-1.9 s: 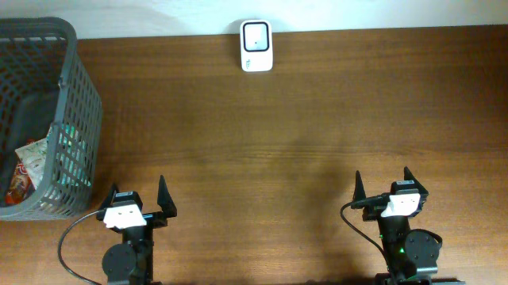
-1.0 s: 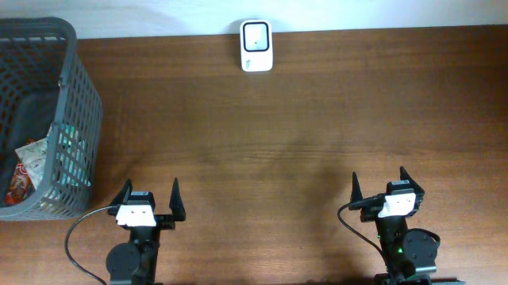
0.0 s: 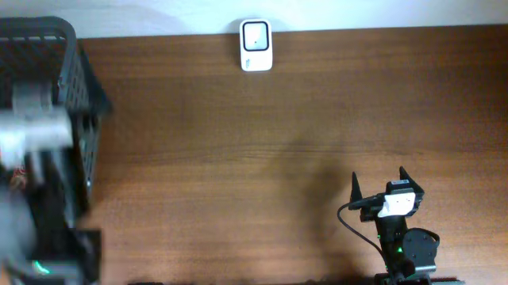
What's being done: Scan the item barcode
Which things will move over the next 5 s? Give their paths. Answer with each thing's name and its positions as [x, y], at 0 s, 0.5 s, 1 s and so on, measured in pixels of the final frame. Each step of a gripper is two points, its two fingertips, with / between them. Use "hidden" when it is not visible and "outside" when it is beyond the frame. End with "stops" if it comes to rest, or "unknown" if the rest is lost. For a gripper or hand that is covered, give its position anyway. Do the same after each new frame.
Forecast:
mint green soft packet: hidden [67, 162] [67, 162] [66, 159] [64, 154] [60, 150] [32, 48] [103, 47] [201, 79] [279, 104] [279, 104]
small teal tissue pack: hidden [67, 136] [67, 136] [66, 134] [64, 131] [62, 127] stops
red snack bar: [21, 173] [21, 173] hidden hidden hidden hidden [17, 164] stops
robot's left gripper: outside/[78, 39] outside [3, 133]/[38, 117] [38, 157]/[68, 144] [43, 152]/[68, 140] [61, 161]/[62, 161] outside [242, 58]/[244, 58] [273, 108]/[297, 105] [183, 32]/[211, 21] outside

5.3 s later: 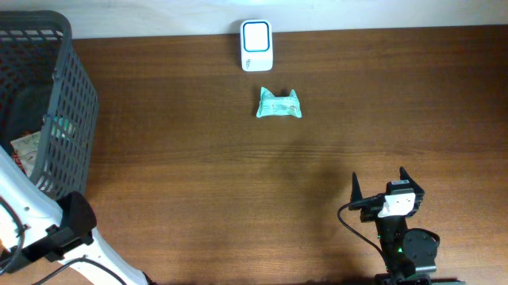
white tube with gold cap: [33, 158] [33, 158] [33, 158] [33, 158] [33, 158] [33, 158] [33, 158] [33, 158] hidden [11, 105] [88, 60]
robot's left gripper: outside outside outside [9, 43]/[55, 23] [7, 44]/[54, 24] [7, 43]/[54, 23] outside outside/[35, 126] [31, 183]/[62, 164] [33, 162]/[34, 162] outside

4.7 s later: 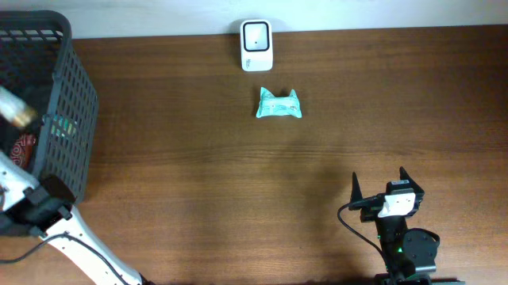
mint green soft packet: [279, 104] [279, 104] [284, 103] [302, 101] stops
white tube with gold cap: [11, 105] [140, 30] [250, 102] [264, 118] [267, 118] stops
small teal tissue pack: [62, 127] hidden [62, 127] [62, 127] [62, 127] [62, 127] [65, 88] [67, 50] [70, 11] [132, 57] [193, 104]
robot's left gripper: outside outside [249, 102]/[249, 102] [255, 105]/[265, 105] outside outside/[4, 72] [53, 140]/[68, 118] [45, 118]/[46, 118] [84, 17]/[85, 16] [247, 133]/[249, 133] [158, 4]/outside

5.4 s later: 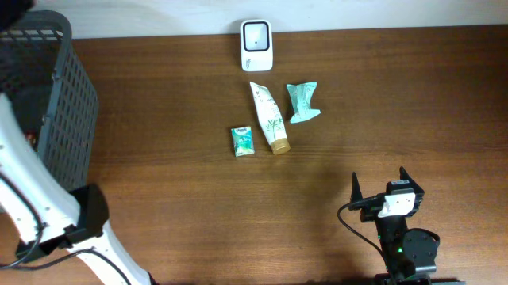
red snack bar: [17, 164] [17, 164] [17, 164] [17, 164] hidden hidden hidden hidden [58, 34] [220, 133] [220, 138]
robot's left gripper: outside outside/[12, 33] outside/[20, 53] outside outside/[33, 153] [4, 164]/[39, 168] [10, 187]/[47, 185] [18, 111]/[18, 111] [111, 29]/[111, 29] [217, 142]/[222, 142] [172, 92]/[214, 85]

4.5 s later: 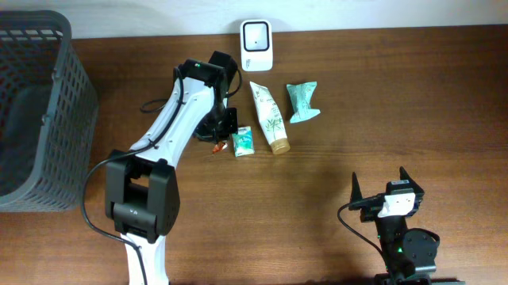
mint green soft packet: [302, 102] [302, 102] [302, 102] [302, 102] [302, 102] [302, 102] [314, 101] [328, 114] [330, 122] [342, 120] [350, 119]
red snack bar: [220, 133] [220, 138] [219, 143] stops
robot's left gripper: [217, 142]/[222, 142] [172, 92]/[214, 85] [36, 67]/[79, 36] outside/[31, 46] outside/[26, 47] stops
robot's right gripper: [355, 174]/[398, 168] [355, 174]/[398, 168] [355, 174]/[398, 168] [350, 198]/[397, 163] [316, 92]/[348, 80] [296, 102]/[313, 105] [306, 107]/[306, 107] [341, 114]/[342, 114] [324, 87]/[360, 89] [329, 108]/[340, 117] [351, 98]/[351, 98]

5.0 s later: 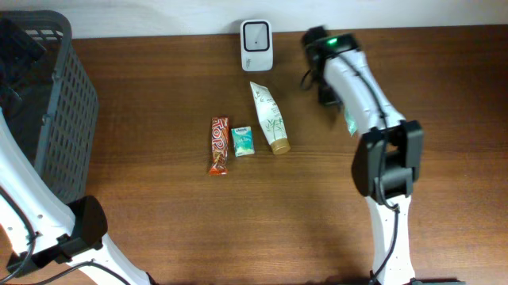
mint green soft packet: [350, 119] [344, 126] [348, 126] [307, 55] [318, 34] [368, 53] [434, 97] [499, 142] stops
white tube with gold cap: [270, 118] [270, 118] [270, 118] [270, 118] [270, 118] [270, 118] [270, 118] [270, 118] [270, 118] [270, 118] [281, 101]
robot's right gripper: [351, 98]/[351, 98] [290, 101]/[320, 98] [347, 120]/[368, 122] [310, 89]/[310, 89] [248, 26]/[248, 26] [424, 55]/[425, 56] [481, 116]/[481, 116] [472, 55]/[492, 85] [267, 97]/[297, 93] [263, 118]/[272, 118] [303, 109]/[303, 109]

